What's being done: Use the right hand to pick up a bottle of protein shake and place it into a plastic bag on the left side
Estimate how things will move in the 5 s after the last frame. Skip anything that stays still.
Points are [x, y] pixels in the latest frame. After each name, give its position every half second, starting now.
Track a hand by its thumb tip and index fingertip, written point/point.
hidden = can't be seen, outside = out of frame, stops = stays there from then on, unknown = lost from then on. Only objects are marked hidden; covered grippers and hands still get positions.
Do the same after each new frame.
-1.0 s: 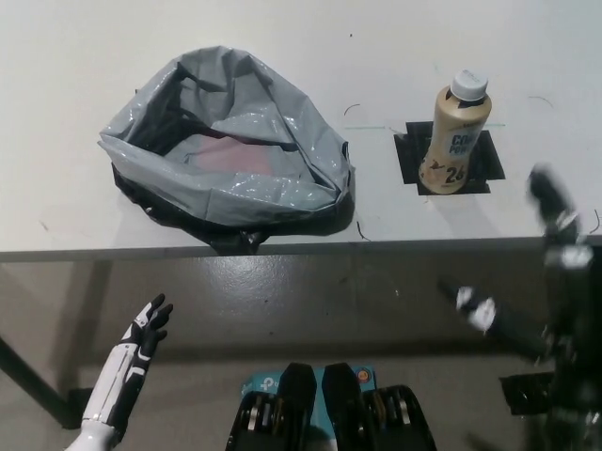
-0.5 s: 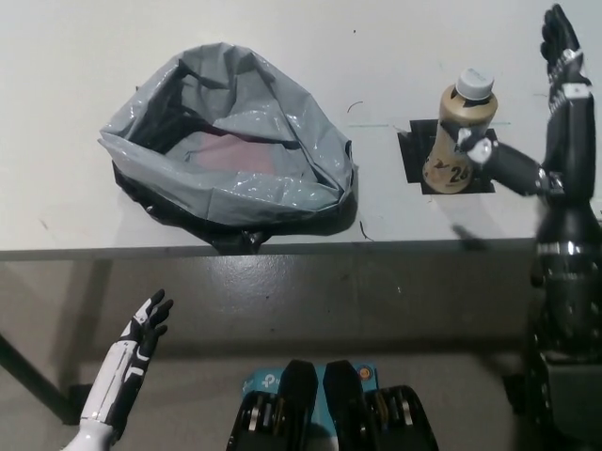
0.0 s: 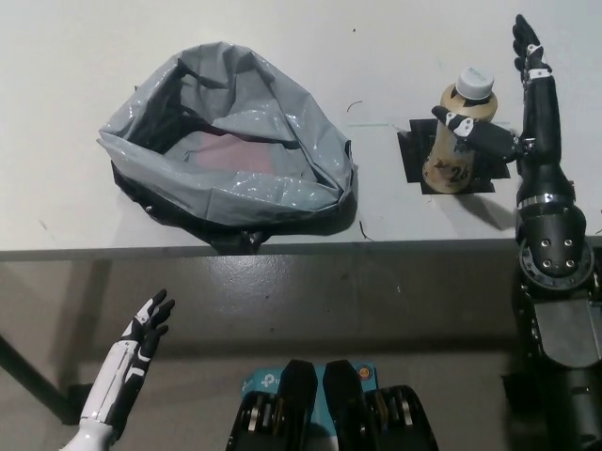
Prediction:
tan protein shake bottle: [459, 133] [459, 133] [459, 133] [462, 132] [516, 92] [375, 33] [223, 50] [230, 91] [229, 151] stops
left robot hand: [167, 328]/[165, 290] [168, 325]/[167, 289] [169, 324]/[167, 288] [169, 318]/[168, 281] [170, 309]/[168, 272] [172, 310]/[170, 273] [173, 308]/[171, 271] [172, 298]/[171, 262] [182, 285]/[182, 249] [194, 282]/[194, 245] [194, 285]/[193, 248]
right robot hand: [434, 110]/[520, 17] [437, 119]/[514, 34] [434, 148]/[490, 61] [439, 139]/[489, 86] [490, 73]/[532, 54] [333, 22]/[377, 9] [211, 80]/[222, 11] [227, 127]/[228, 54] [248, 183]/[235, 99] [206, 120]/[187, 24] [257, 93]/[280, 0]

